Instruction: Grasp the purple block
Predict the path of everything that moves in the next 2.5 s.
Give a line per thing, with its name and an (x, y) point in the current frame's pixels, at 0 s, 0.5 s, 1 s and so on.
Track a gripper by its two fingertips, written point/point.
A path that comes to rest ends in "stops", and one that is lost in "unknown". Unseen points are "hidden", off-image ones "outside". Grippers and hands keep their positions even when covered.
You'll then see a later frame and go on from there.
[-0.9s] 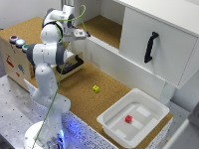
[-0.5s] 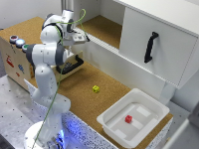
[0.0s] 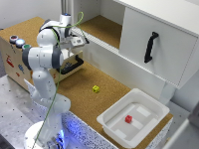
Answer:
robot gripper: (69, 57)/(58, 60) (68, 57)/(57, 60) (66, 57)/(55, 60) (65, 58)/(54, 60) (64, 60)/(54, 63) (63, 62)/(54, 66)

